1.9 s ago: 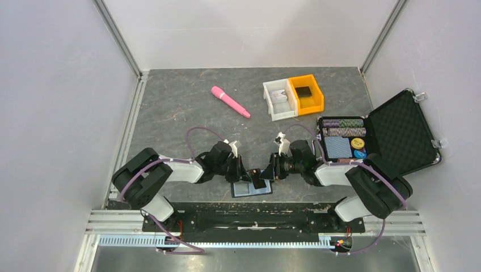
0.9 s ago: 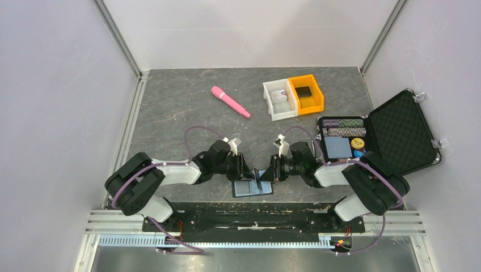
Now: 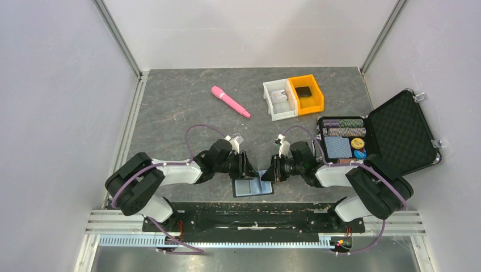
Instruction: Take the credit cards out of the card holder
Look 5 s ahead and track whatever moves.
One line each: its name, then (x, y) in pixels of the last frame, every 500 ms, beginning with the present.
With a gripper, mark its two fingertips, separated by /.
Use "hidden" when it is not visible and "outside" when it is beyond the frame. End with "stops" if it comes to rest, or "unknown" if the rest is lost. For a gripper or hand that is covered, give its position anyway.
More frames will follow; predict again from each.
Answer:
black credit card: (258, 180) (258, 180) (259, 179) (259, 179) (259, 178) (257, 168) (255, 159) (252, 154) (249, 149) (249, 151) (248, 154)
robot's left gripper: (254, 177)/(259, 176) (255, 176)/(260, 175) (254, 175)/(258, 174) (256, 174)/(256, 174) (256, 174)/(257, 174) (254, 165)/(254, 165) (245, 147)/(245, 147) (245, 146)/(245, 146) (245, 146)/(245, 146) (244, 146)/(244, 146) (241, 155)/(246, 152)
robot's right gripper: (261, 178)/(263, 178) (261, 178)/(263, 178) (261, 178)/(263, 178) (262, 178)/(264, 177) (262, 178)/(264, 177) (262, 165)/(265, 164) (261, 156)/(263, 153) (260, 156)/(261, 154) (257, 157)/(259, 155) (256, 157)/(258, 155) (255, 152)/(255, 152)

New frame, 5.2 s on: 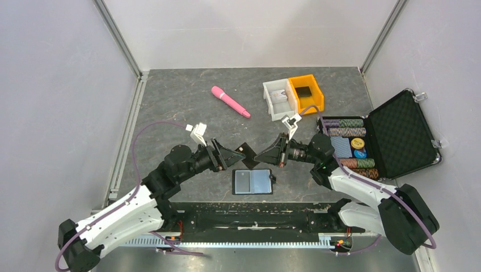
black credit card: (247, 156) (251, 170) (250, 161) (248, 152) (249, 141) (253, 127) (269, 111) (305, 92) (307, 85) (305, 88) (303, 90)
robot's left gripper: (237, 156)/(244, 155) (249, 167)/(250, 167) (249, 158)/(249, 158) (245, 145)/(245, 145) (246, 142)/(246, 142) (242, 145)/(247, 141) (226, 152)/(241, 149) (204, 153)/(223, 155) (199, 152)/(220, 155) stops
robot's right gripper: (255, 158)/(255, 158) (257, 170)/(257, 170) (260, 159)/(261, 156) (261, 152)/(261, 151) (257, 154)/(257, 153) (258, 149)/(258, 149) (278, 111)/(278, 111) (312, 97)/(312, 97) (315, 87)/(315, 87) (311, 92)/(311, 92) (308, 94)/(308, 94)

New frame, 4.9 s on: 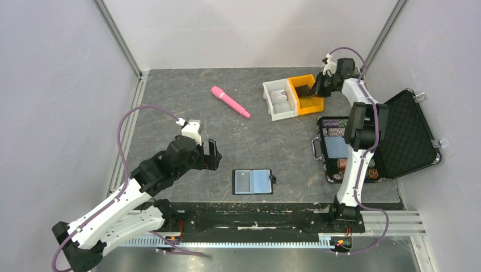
robot's left gripper: (200, 153)/(220, 155) (199, 153)/(219, 156) (198, 153)/(219, 156) (200, 161)/(220, 161) (190, 156)/(211, 157) (173, 152)/(195, 149) (165, 152)/(187, 148) (165, 152)/(187, 148) (166, 152)/(188, 148) (170, 152)/(192, 150) (199, 167)/(217, 166)
robot's right gripper: (308, 95)/(308, 95) (308, 89)/(309, 89) (309, 83)/(312, 84) (298, 99)/(304, 100) (274, 158)/(281, 157) (248, 173)/(260, 169) (235, 182)/(249, 177) (235, 185)/(248, 180) (237, 185)/(245, 182) (239, 184)/(244, 183) (244, 186)/(248, 185)

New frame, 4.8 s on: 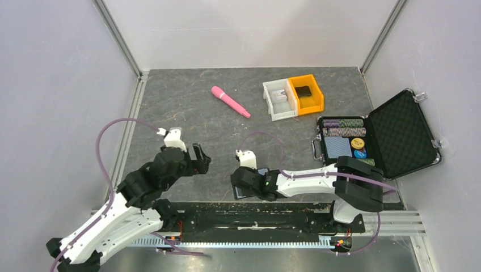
robot's left gripper: (189, 159)/(209, 158) (217, 178)/(228, 177) (233, 178)/(238, 177) (244, 178)/(249, 178) (257, 175)/(262, 174) (259, 176)/(263, 175) (253, 175)/(258, 174) (240, 168)/(246, 167) (237, 179)/(241, 178) (239, 183)/(239, 183) (240, 183)/(240, 183)
robot's right gripper: (242, 186)/(246, 185) (250, 185)/(253, 184) (252, 184)/(254, 183) (250, 183)/(254, 183) (258, 177)/(264, 176) (257, 179)/(262, 177) (254, 183)/(257, 182) (257, 186)/(260, 185) (251, 184)/(254, 183) stops

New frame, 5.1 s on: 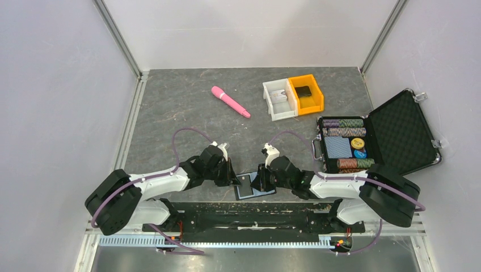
black credit card: (244, 186) (244, 186) (246, 186) (246, 186) (248, 187) (249, 187) (252, 186) (254, 186) (257, 184) (263, 174) (261, 176)
robot's left gripper: (240, 183)/(240, 183) (239, 185)/(239, 185) (239, 186)/(239, 186) (240, 186)/(240, 186) (241, 186)/(241, 186) (241, 186)/(241, 186) (241, 186)/(241, 186) (241, 186)/(241, 186) (241, 186)/(241, 186) (238, 183)/(244, 182) (240, 163)/(253, 165)
robot's right gripper: (251, 185)/(253, 184) (251, 186)/(253, 185) (250, 186)/(252, 186) (252, 186)/(252, 186) (252, 187)/(252, 187) (254, 188)/(254, 188) (258, 187)/(258, 187) (257, 188)/(257, 188) (262, 185)/(262, 185) (269, 175)/(269, 175) (267, 176)/(267, 176)

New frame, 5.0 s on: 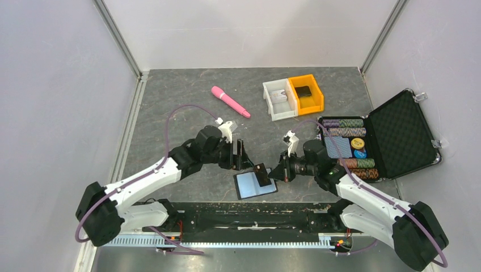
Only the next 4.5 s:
black credit card: (262, 175) (259, 184) (258, 189) (257, 190) (257, 187) (255, 159) (251, 138) (247, 136) (243, 134) (243, 134)
robot's left gripper: (240, 163)/(253, 165) (245, 167)/(254, 172) (250, 176)/(255, 180) (252, 181)/(252, 181) (252, 180)/(252, 180) (248, 158)/(248, 158) (239, 137)/(239, 137) (234, 136)/(234, 136) stops
robot's right gripper: (268, 175)/(268, 175) (265, 186)/(265, 186) (266, 190)/(266, 190) (264, 189)/(264, 189) (263, 187)/(264, 185) (269, 168)/(274, 163) (269, 152)/(270, 151) (260, 143)/(260, 143) (257, 140)/(257, 141) (256, 140)/(256, 141)

